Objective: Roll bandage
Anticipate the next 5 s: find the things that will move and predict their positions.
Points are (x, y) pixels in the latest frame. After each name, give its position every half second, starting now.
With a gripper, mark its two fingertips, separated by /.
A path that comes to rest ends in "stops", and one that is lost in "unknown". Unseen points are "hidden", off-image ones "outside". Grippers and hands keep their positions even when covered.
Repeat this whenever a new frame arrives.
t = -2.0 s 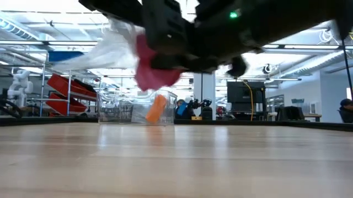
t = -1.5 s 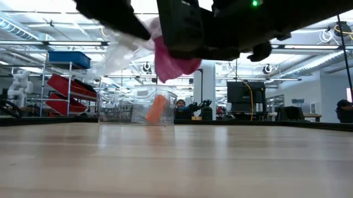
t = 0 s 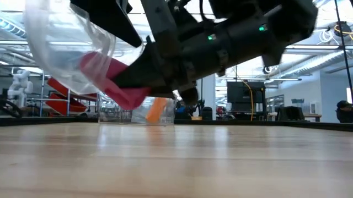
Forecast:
pink rolled bandage: (114, 80) (133, 88) (151, 95) (167, 101) (171, 100) (174, 97) (175, 87) (175, 75) (169, 66) (154, 67) (154, 65)
clear plastic zipper bag: (69, 44) (87, 61) (106, 77) (121, 91) (124, 90) (126, 87) (125, 79) (121, 78) (115, 79) (110, 61) (119, 46)
robot's left gripper: (141, 44)/(141, 43) (158, 50)/(158, 50) (159, 51)/(159, 51) (151, 82)/(151, 83) (158, 90)/(157, 91) (176, 68)/(176, 69) (174, 48)/(174, 48) (169, 54)/(169, 54) (171, 49)/(171, 49) (183, 36)/(183, 36) (184, 19)/(184, 18)
robot's right gripper: (113, 83)/(117, 87) (106, 76)/(111, 81) (136, 97)/(141, 99) (164, 105)/(169, 109) (169, 95)/(175, 107) (168, 97)/(175, 109) (169, 68)/(175, 83) (175, 75)/(184, 89) (172, 63)/(179, 73) (161, 67)/(164, 69) (152, 70)/(159, 68)

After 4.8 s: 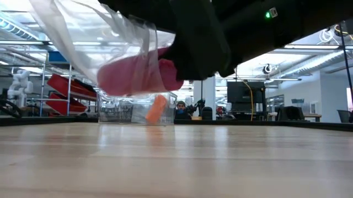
pink rolled bandage: (141, 72) (175, 56) (193, 49) (190, 33) (189, 27) (184, 37) (181, 75) (175, 122) stops
clear plastic zipper bag: (105, 44) (141, 50) (154, 54) (158, 37) (153, 34) (150, 42) (156, 80) (150, 124) (150, 124) (150, 124) (152, 128)
robot's left gripper: (187, 28)/(187, 28) (189, 6)/(188, 6) outside outside outside outside (161, 39)/(161, 38) (180, 33)/(180, 32) (149, 31)/(148, 30) (120, 87)/(118, 89) (131, 132)/(130, 135)
robot's right gripper: (146, 74)/(151, 74) (170, 48)/(179, 41) outside outside (231, 23)/(233, 22) (213, 34)/(214, 34) (220, 73)/(220, 73) (233, 87)/(232, 86) (247, 116)/(233, 101) (219, 132)/(209, 109) (204, 137)/(196, 117)

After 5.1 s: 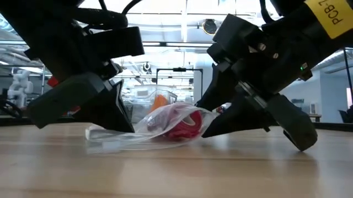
pink rolled bandage: (176, 123) (161, 102) (146, 82) (165, 116) (156, 125) (145, 125) (143, 124) (142, 123) (154, 111) (186, 73) (227, 21)
clear plastic zipper bag: (152, 128) (136, 104) (119, 80) (161, 114) (157, 123) (146, 122) (143, 122) (141, 121) (152, 106) (182, 71) (221, 30)
robot's left gripper: (132, 132)/(132, 134) (132, 132)/(132, 134) (131, 72)/(131, 72) outside (98, 10)/(97, 9) (120, 81)/(120, 83) (123, 101)/(123, 102) (125, 101)/(125, 103) (113, 80)/(113, 81) (88, 43)/(87, 44) (75, 32)/(75, 29)
robot's right gripper: (201, 133)/(194, 116) (188, 105)/(186, 97) (168, 74)/(168, 74) (201, 13)/(201, 13) (223, 70)/(217, 71) (189, 137)/(170, 101) (148, 124)/(143, 98) (145, 131)/(143, 117) (161, 117)/(161, 117) (200, 28)/(200, 28) outside

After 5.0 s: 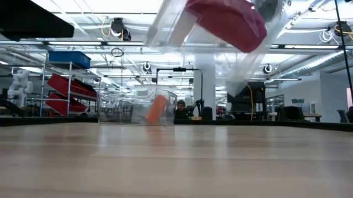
pink rolled bandage: (227, 21) (232, 97) (233, 127) (233, 127) (233, 127) (233, 127) hidden hidden hidden hidden hidden
clear plastic zipper bag: (221, 30) (232, 88) (245, 124) (245, 124) (245, 124) (243, 122) (263, 57) (279, 8) hidden hidden hidden
robot's left gripper: (75, 32)/(75, 29) (121, 54)/(121, 53) (132, 52)/(131, 50) (133, 50)/(131, 48) (132, 54)/(129, 51) (132, 56)/(129, 54) (133, 56)/(130, 55) outside outside outside outside
robot's right gripper: outside outside (248, 21)/(246, 24) (242, 37)/(235, 36) (236, 126)/(211, 90) (215, 126)/(208, 112) (212, 17)/(212, 17) outside outside outside outside

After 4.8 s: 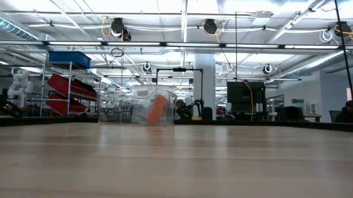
pink rolled bandage: hidden hidden (236, 33) (220, 61) (217, 82) (222, 93) (222, 96) (221, 94) (218, 89) (197, 77) (172, 56)
clear plastic zipper bag: hidden hidden (245, 30) (227, 53) (222, 64) (223, 65) (221, 67) (218, 68) (213, 65) (192, 56) (169, 40)
robot's left gripper: outside outside outside (187, 12)/(187, 12) (186, 14)/(186, 14) (188, 19)/(188, 19) (188, 23)/(188, 23) (188, 23)/(188, 23) (189, 13)/(189, 13) outside outside
robot's right gripper: outside outside outside (271, 16)/(263, 28) outside/(258, 8) outside/(192, 6) (175, 7)/(175, 11) (180, 16)/(180, 16) (199, 12)/(199, 12) (217, 17)/(217, 17) (233, 16)/(233, 16)

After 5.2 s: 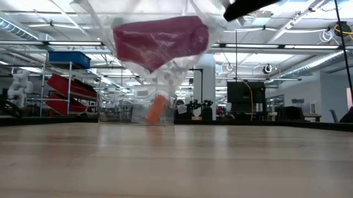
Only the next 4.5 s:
pink rolled bandage: (161, 42) (175, 47) (166, 68) (161, 71) (157, 84) (153, 97) (152, 107) (149, 111) (148, 111) (143, 111)
clear plastic zipper bag: (157, 30) (160, 32) (156, 59) (153, 66) (152, 79) (149, 92) (147, 102) (146, 105) (145, 104) (140, 101)
robot's left gripper: outside outside (148, 32)/(148, 32) (138, 48)/(138, 48) (138, 61)/(138, 61) (136, 81)/(136, 81) (138, 88)/(138, 88) (134, 87)/(137, 87) (126, 82)/(129, 82) (109, 88)/(112, 89)
robot's right gripper: (235, 22)/(235, 22) (216, 17)/(216, 17) (188, 37)/(188, 37) (175, 39)/(175, 39) (171, 53)/(171, 53) (164, 74)/(164, 74) (170, 82)/(171, 82) (174, 82)/(178, 81) (170, 83)/(174, 82) (161, 75)/(162, 77)

